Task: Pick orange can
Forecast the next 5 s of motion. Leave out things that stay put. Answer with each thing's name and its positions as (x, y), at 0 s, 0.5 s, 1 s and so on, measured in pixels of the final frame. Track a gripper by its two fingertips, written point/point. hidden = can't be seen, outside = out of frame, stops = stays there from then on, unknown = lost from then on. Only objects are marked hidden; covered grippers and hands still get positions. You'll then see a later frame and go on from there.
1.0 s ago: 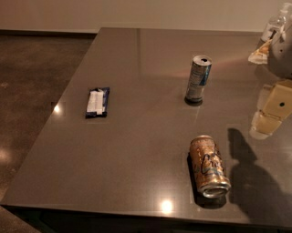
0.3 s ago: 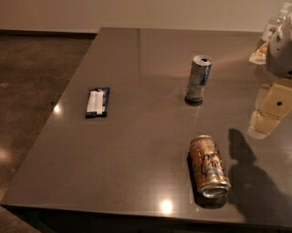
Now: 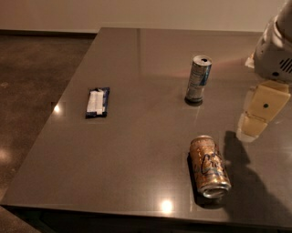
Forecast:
orange soda can: (209, 167) (209, 167) (209, 167) (209, 167) (209, 167) (209, 167) (209, 167) (211, 166) (214, 165) (211, 161) (208, 150)
robot gripper: (244, 138)/(247, 65) (227, 147)/(251, 76) (209, 157)/(250, 87) (197, 160)/(250, 104) (184, 163)/(251, 120) (177, 164)/(252, 133) (179, 164)/(255, 141) (181, 166)/(248, 147) (193, 167)/(230, 156) (191, 163)/(222, 151) (188, 152)/(217, 138)

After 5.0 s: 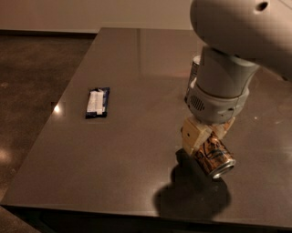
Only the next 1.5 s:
orange soda can: (208, 150) (205, 131) (201, 116) (199, 107)
robot gripper: (188, 152)/(217, 138) (185, 134)/(212, 119) (182, 120)/(209, 104) (179, 111)/(207, 95)

